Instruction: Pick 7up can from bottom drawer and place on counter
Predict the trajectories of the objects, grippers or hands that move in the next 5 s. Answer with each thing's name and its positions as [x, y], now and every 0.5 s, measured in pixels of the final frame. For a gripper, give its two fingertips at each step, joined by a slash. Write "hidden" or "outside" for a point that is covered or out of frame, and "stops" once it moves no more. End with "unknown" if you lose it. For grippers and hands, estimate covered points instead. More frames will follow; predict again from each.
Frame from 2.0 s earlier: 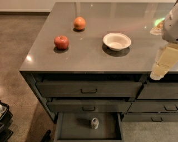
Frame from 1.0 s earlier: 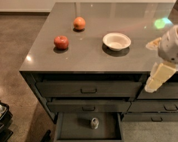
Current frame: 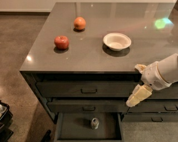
robot gripper: [135, 67]/[128, 105] [138, 69]/[131, 107] [147, 72]/[137, 114] [147, 77]/[135, 120] [128, 86]/[122, 122] [125, 90]/[119, 125] [122, 103]/[115, 138] [119, 114]/[110, 141] [119, 116]/[107, 141] [118, 116]/[105, 141] [113, 114]/[101, 137]

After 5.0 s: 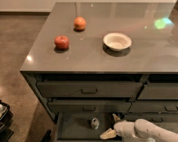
robot gripper: [113, 114]/[101, 137] [108, 114]/[96, 135] [106, 115]/[94, 135] [108, 116]/[94, 134] [106, 116]/[92, 133] [104, 115]/[91, 132] [102, 115]/[88, 132] [99, 116]/[88, 130] [96, 118]/[89, 126] [95, 119]/[90, 126] [96, 118]/[91, 125]

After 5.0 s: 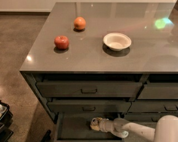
silver 7up can: [95, 123] [103, 122] [108, 123] [111, 125] [112, 125] [113, 124] [112, 122] [110, 110] [108, 97] [106, 94] [105, 82]
robot gripper: [96, 118]/[91, 125] [103, 117]/[98, 124] [109, 117]/[103, 126] [112, 118]/[105, 128] [112, 118]/[106, 127] [113, 115]/[106, 127] [112, 112]/[105, 127] [108, 99]/[104, 117] [105, 87]/[102, 106] [102, 84]/[100, 104] [100, 71]/[100, 93]

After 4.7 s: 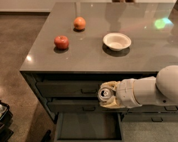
silver 7up can: [106, 94] [104, 75] [103, 62] [101, 51] [99, 40] [98, 33] [97, 27] [96, 22] [95, 22] [95, 25] [95, 27]
robot gripper: [102, 84]/[100, 104] [99, 65]/[100, 87] [97, 52]/[99, 74] [95, 41]/[99, 64] [92, 31]/[98, 53] [91, 24]/[97, 44] [90, 18]/[97, 35] [90, 14]/[96, 30] [89, 15]/[95, 30] [89, 17]/[95, 33] [89, 19]/[94, 36]

